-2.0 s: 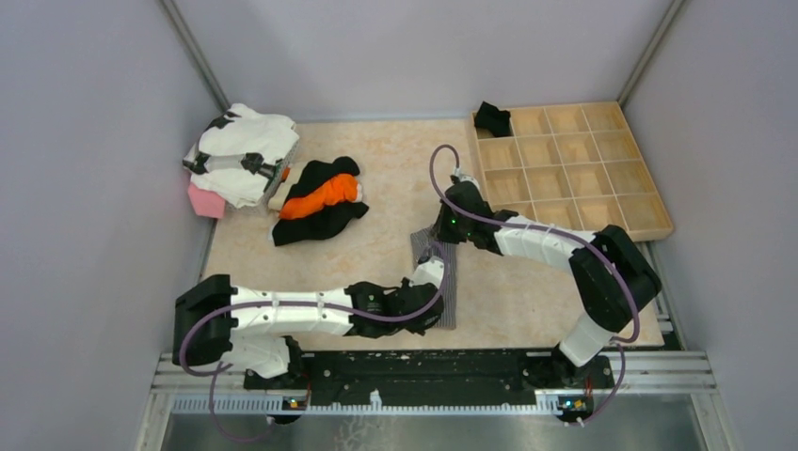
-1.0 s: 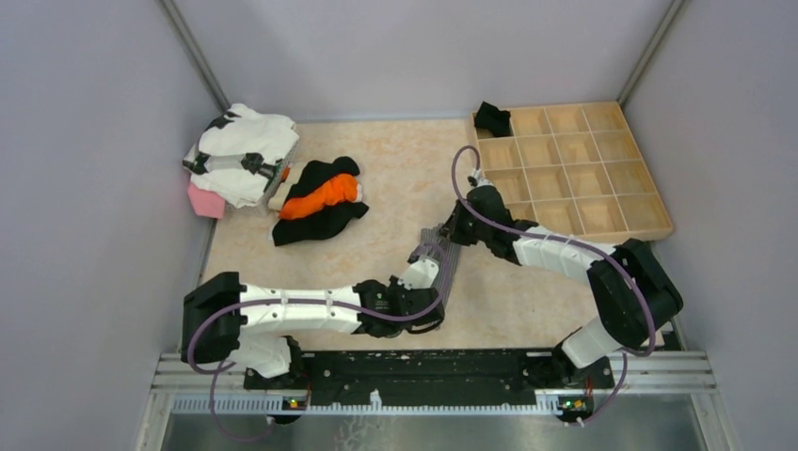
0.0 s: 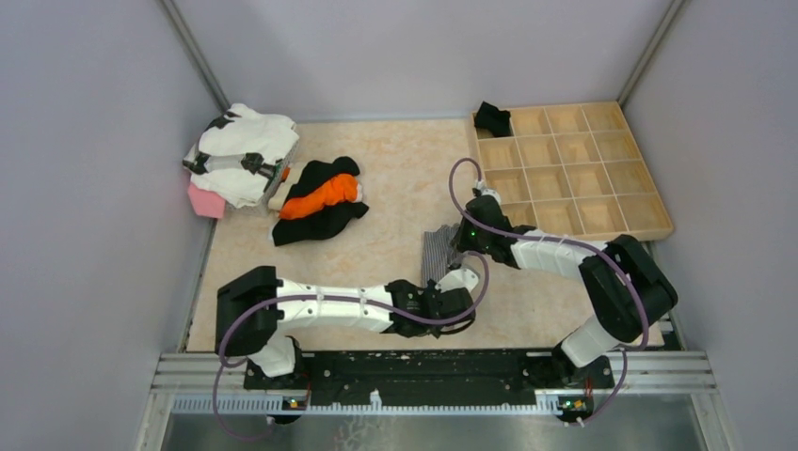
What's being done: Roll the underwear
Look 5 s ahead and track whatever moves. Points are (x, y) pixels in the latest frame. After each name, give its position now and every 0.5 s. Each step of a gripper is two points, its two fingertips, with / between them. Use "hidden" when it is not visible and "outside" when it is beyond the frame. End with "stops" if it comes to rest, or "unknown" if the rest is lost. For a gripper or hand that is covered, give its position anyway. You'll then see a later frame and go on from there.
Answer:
robot's left gripper: (433, 314)/(433, 314) (444, 321)/(444, 321) (446, 320)/(452, 325) (451, 317)/(464, 328) (425, 292)/(443, 301) (408, 289)/(424, 294) (409, 292)/(424, 298) (411, 291)/(426, 296) (442, 302)/(442, 302) (444, 322)/(444, 322) (447, 325)/(447, 325)
robot's right gripper: (452, 243)/(452, 243) (452, 247)/(453, 247) (451, 247)/(451, 247) (450, 247)/(452, 248) (456, 241)/(465, 242) (449, 248)/(450, 248) (455, 278)/(455, 278) (459, 263)/(460, 263) (445, 254)/(445, 254) (445, 270)/(445, 270) (461, 261)/(461, 261)

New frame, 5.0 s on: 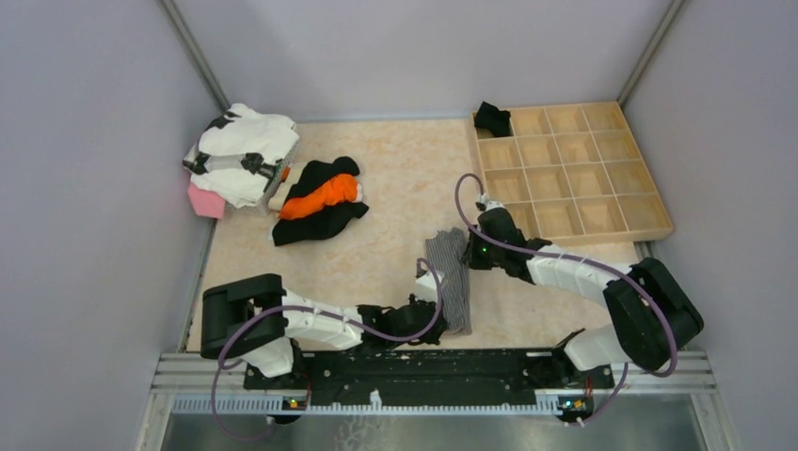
grey striped underwear: (449, 280) (448, 283) (448, 284) (446, 285) (442, 286) (441, 287) (441, 287) (439, 284) (436, 279) (432, 271) (430, 262)
robot's left gripper: (447, 325)/(447, 325) (444, 327)/(444, 327) (445, 328)/(445, 328) (435, 326)/(435, 326) (424, 305)/(428, 307) (397, 309)/(412, 313) (410, 315)/(425, 320) (407, 311)/(423, 315) (398, 305)/(414, 309) (388, 300)/(405, 303) (387, 298)/(406, 300)
robot's right gripper: (462, 260)/(462, 260) (438, 242)/(438, 242) (435, 241)/(435, 241) (436, 234)/(436, 234) (458, 247)/(475, 248) (451, 304)/(473, 305) (448, 320)/(469, 323) (446, 305)/(458, 308) (445, 300)/(448, 301) (438, 281)/(439, 281) (436, 279)/(449, 279)

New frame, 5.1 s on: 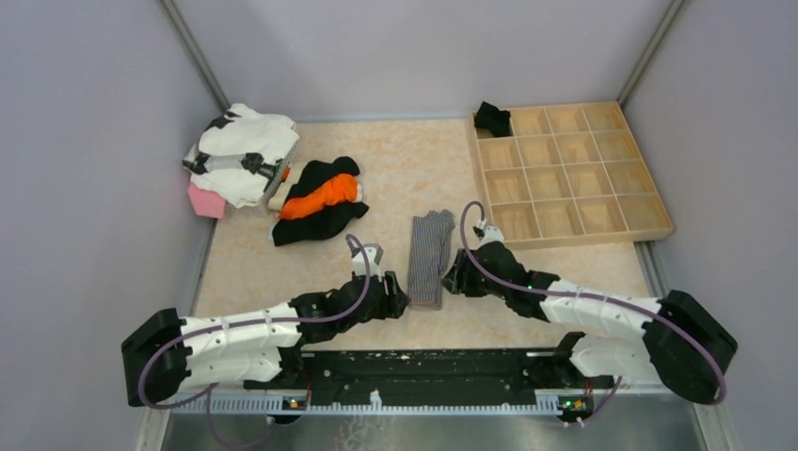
robot's left gripper: (389, 297)/(408, 298) (388, 292)/(408, 290) (388, 292)/(409, 291) (385, 295)/(406, 294) (387, 295)/(408, 294) (389, 296)/(410, 296) (390, 297)/(411, 297) (393, 296)/(414, 296) (392, 296)/(413, 296) (394, 279)/(410, 281) (417, 294)/(418, 295)
robot's right gripper: (442, 281)/(456, 281) (452, 256)/(466, 247) (451, 303)/(447, 284) (451, 308)/(441, 291) (449, 311)/(436, 297) (444, 308)/(432, 294) (441, 307)/(428, 294) (437, 306)/(431, 300) (432, 303)/(431, 303) (427, 311)/(427, 310) (423, 320)/(423, 318)

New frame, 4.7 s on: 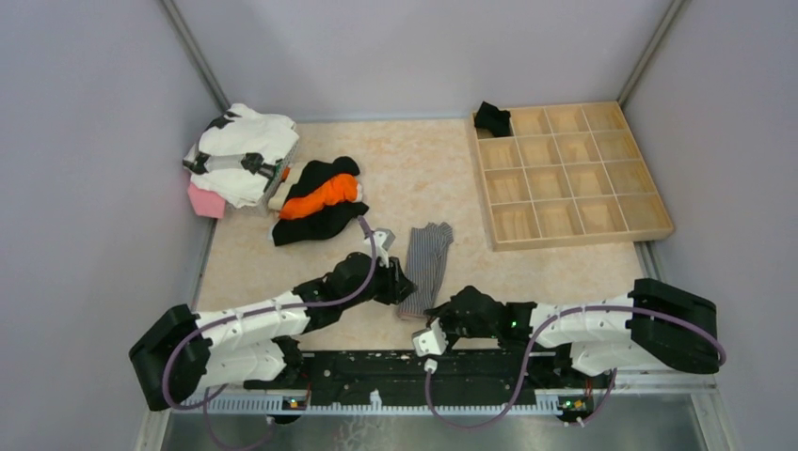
robot's left gripper: (408, 284)/(416, 286) (419, 296)/(419, 296) (412, 302)/(412, 302) (411, 305)/(411, 305) (413, 302)/(413, 302) (413, 289)/(413, 289) (413, 299)/(413, 299) (419, 304)/(419, 304) (423, 299)/(423, 299) (420, 292)/(420, 292) (422, 290)/(422, 290)
robot's right gripper: (425, 315)/(424, 314) (423, 321)/(423, 320) (422, 325)/(422, 323) (423, 327)/(423, 325) (428, 319)/(429, 318) (426, 314)/(426, 313) (430, 305)/(431, 304) (434, 303)/(434, 303) (434, 303)/(435, 303) (434, 304)/(442, 302) (435, 278)/(445, 271)

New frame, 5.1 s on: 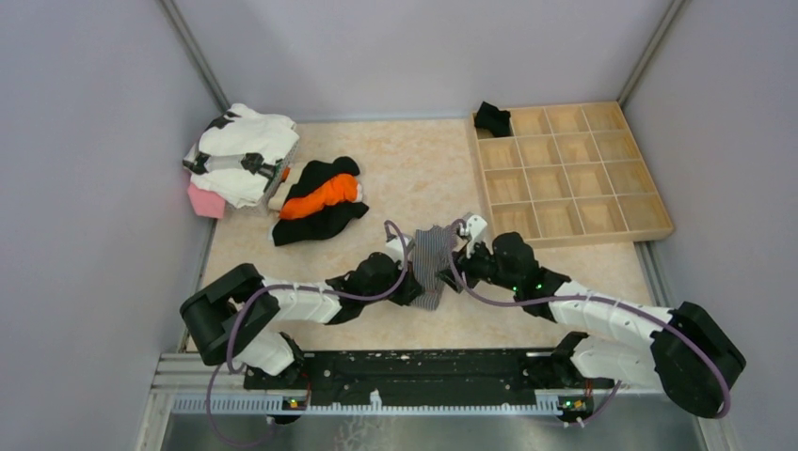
grey striped underwear: (430, 267) (430, 265) (430, 265) (430, 265) (429, 267) (426, 273) (422, 285) (420, 292) stops
robot's left gripper: (423, 290)/(423, 290) (424, 290)/(424, 290) (425, 290)/(425, 290) (426, 290)/(426, 290) (426, 290)/(426, 290) (415, 286)/(415, 286) (410, 301)/(410, 301) (407, 309)/(407, 309) (407, 308)/(407, 308) (406, 295)/(406, 295) (406, 302)/(406, 302)
robot's right gripper: (436, 272)/(447, 261) (429, 313)/(428, 293) (430, 313)/(426, 297) (432, 306)/(428, 296) (429, 301)/(429, 301) (424, 307)/(424, 307) (421, 318)/(422, 317) (421, 323)/(421, 322) (426, 318)/(426, 318) stops

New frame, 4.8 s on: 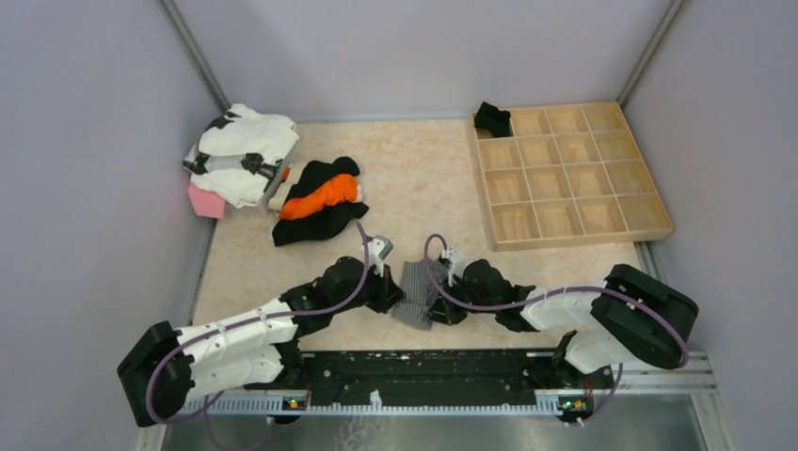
robot's right gripper: (426, 314)/(427, 314) (425, 313)/(425, 313) (424, 314)/(430, 311) (438, 305)/(448, 301) (442, 282)/(450, 272) (421, 329)/(420, 310) (421, 324)/(418, 306) (421, 312)/(421, 306) (422, 316)/(423, 314) stops

